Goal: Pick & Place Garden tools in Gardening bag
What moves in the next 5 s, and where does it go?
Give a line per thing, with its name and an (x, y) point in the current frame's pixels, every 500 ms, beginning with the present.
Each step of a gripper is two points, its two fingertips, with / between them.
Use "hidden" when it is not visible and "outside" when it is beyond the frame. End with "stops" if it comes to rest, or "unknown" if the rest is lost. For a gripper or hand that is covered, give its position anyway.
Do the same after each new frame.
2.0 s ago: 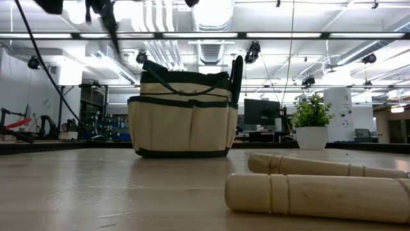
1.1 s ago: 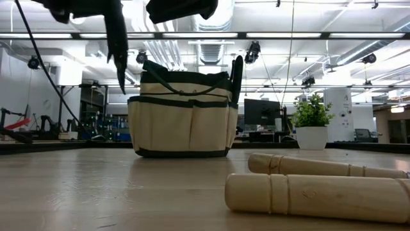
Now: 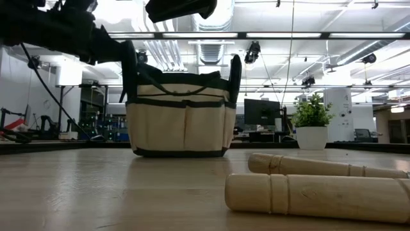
dark pruning shears: (130, 85) (130, 92) (131, 96) (129, 96) (128, 96) (126, 96) stops
robot's left gripper: (136, 55)/(137, 54) (138, 63)/(139, 62) (137, 67)/(139, 66) (135, 66)/(138, 63) (134, 61)/(136, 57) (130, 77)/(129, 73) (119, 89)/(114, 86) (109, 83)/(99, 74) (95, 22)/outside (124, 9)/outside (129, 3)/outside
robot's right gripper: (150, 12)/(152, 18) (148, 11)/(150, 16) (147, 21)/(148, 25) (147, 23)/(148, 27) (147, 23)/(148, 27) (145, 21)/(146, 25) (145, 23)/(146, 26) (185, 55)/(185, 58) (224, 69)/(221, 73) (327, 112)/(317, 123) (333, 132)/(323, 141)

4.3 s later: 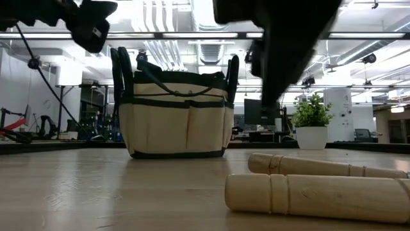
wooden-handled hand rake: (352, 169) (351, 169) (350, 169) (350, 169) (343, 170) (279, 118) (238, 66) (219, 42) hidden hidden hidden
wooden-handled hand rake: (346, 198) (346, 198) (345, 199) (347, 199) (357, 202) (391, 187) (397, 184) stops
robot's left gripper: (115, 7)/outside (127, 10)/outside (128, 5)/outside (128, 8)/outside (128, 8)/outside (128, 8)/outside (128, 0)/outside (140, 7)/outside (167, 15)/outside outside outside
robot's right gripper: (273, 92)/(271, 101) (371, 114)/(350, 128) (340, 161)/(329, 167) (323, 183)/(316, 186) (309, 186)/(307, 186) (243, 126)/(243, 128) (208, 56)/(207, 58) (204, 39)/(201, 36) (204, 24)/(200, 19) (198, 12)/(193, 6) outside

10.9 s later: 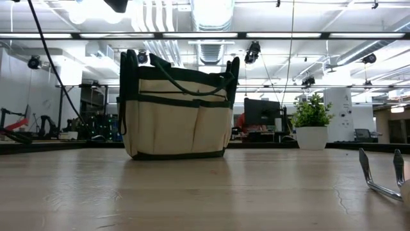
dark pruning shears: (129, 98) (129, 98) (129, 98) (129, 98) (129, 98) (129, 98) (131, 98) (131, 98) (137, 98) stops
wooden-handled hand rake: hidden hidden (233, 9) (240, 45) (227, 44) (227, 46) (223, 83) (217, 92) (224, 103) stops
robot's right gripper: outside outside outside (236, 57)/(239, 58) (216, 52)/(219, 53) (214, 53)/(217, 54) (212, 81)/(216, 81) (202, 88)/(210, 90) (216, 94)/(226, 96) (215, 96)/(224, 100) (200, 70)/(210, 75)

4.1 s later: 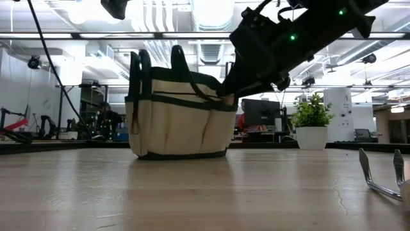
wooden-handled hand rake: (397, 184) (397, 184) (397, 184) (397, 184) (397, 184) (397, 184) (379, 187) (356, 191) (299, 128) (223, 25) (203, 15)
robot's left gripper: outside outside outside outside outside outside outside outside outside outside (175, 15)/outside
robot's right gripper: (218, 96)/(228, 98) (213, 93)/(223, 97) (203, 74)/(212, 77) (195, 57)/(204, 62) (211, 20)/(210, 37) outside/(345, 42) outside/(376, 181) outside (326, 139)/(312, 134) (238, 36)/(232, 32) (209, 26)/(204, 20)

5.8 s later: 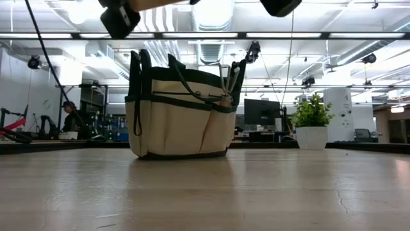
robot's right gripper: (191, 2)/outside outside outside outside outside outside outside outside outside (187, 17)/(194, 16) (166, 1)/(176, 8)

